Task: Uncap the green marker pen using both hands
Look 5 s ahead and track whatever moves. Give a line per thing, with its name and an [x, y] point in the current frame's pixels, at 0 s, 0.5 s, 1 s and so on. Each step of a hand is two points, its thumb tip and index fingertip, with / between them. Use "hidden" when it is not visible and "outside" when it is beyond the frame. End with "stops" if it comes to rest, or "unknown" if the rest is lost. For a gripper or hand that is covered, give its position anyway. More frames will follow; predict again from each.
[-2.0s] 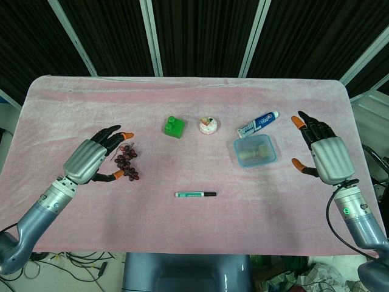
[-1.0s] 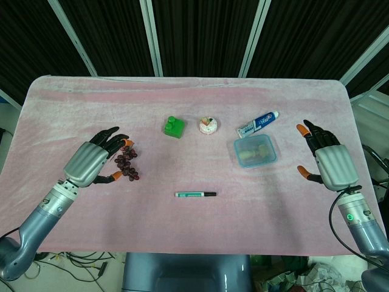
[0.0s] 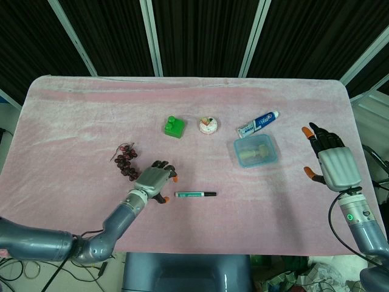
green marker pen: [192, 195] [192, 195] [192, 195] [192, 195] [192, 195] [192, 194] [192, 194] [191, 182] [191, 157] [193, 153] [194, 155]
black marker cap: [210, 194] [210, 194] [210, 194] [210, 194] [210, 194] [210, 195] [210, 198] [211, 184] [211, 156] [213, 151] [215, 154]
left robot hand: [168, 198]/[176, 181] [178, 200]/[184, 187] [184, 200]/[188, 189] [185, 198]/[188, 189] [186, 198]/[188, 190] [187, 196]/[189, 190] [187, 196]/[189, 190] [187, 186]/[188, 179] [185, 160]/[187, 153] [187, 156]/[188, 149] [189, 158]/[190, 151]
right robot hand: [305, 167]/[303, 128] [306, 169]/[304, 129] [308, 170]/[306, 130] [309, 169]/[308, 130] [310, 170]/[309, 130] [311, 170]/[309, 131] [311, 170]/[310, 131] [300, 169]/[301, 129] [264, 169]/[262, 136] [229, 170]/[225, 145] [224, 160]/[223, 142]

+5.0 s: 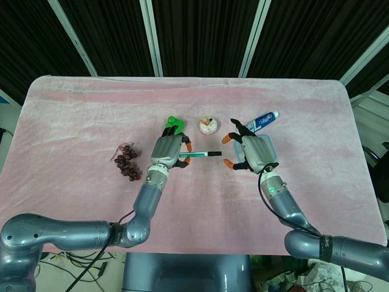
green marker pen: [194, 155] [197, 156] [197, 155] [197, 156] [198, 157] [199, 157] [198, 157] [197, 156] [191, 158] [188, 167] [187, 177]
black marker cap: [215, 154] [217, 155] [217, 155] [218, 155] [218, 156] [219, 157] [218, 157] [222, 156] [237, 159] [234, 174] [229, 179]
left robot hand: [189, 158]/[190, 151] [191, 159]/[193, 152] [192, 158]/[193, 152] [192, 159]/[193, 152] [193, 159]/[194, 153] [193, 160]/[194, 153] [193, 160]/[194, 154] [191, 159]/[192, 153] [184, 161]/[185, 155] [182, 169]/[183, 164] [181, 180]/[183, 169]
right robot hand: [224, 160]/[223, 142] [222, 162]/[221, 146] [220, 161]/[220, 149] [219, 160]/[219, 151] [219, 160]/[220, 152] [220, 160]/[221, 153] [220, 160]/[221, 155] [224, 160]/[225, 154] [238, 162]/[239, 157] [236, 177]/[237, 172] [231, 184]/[232, 173]

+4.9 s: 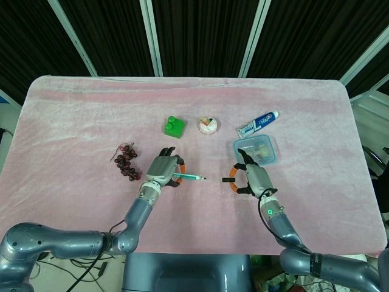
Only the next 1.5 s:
left robot hand: [181, 178]/[183, 173] [179, 187]/[184, 156] [172, 174]/[177, 140] [146, 167]/[154, 130]
right robot hand: [231, 182]/[231, 177] [231, 189]/[235, 155] [264, 174]/[272, 136] [317, 160]/[327, 119]

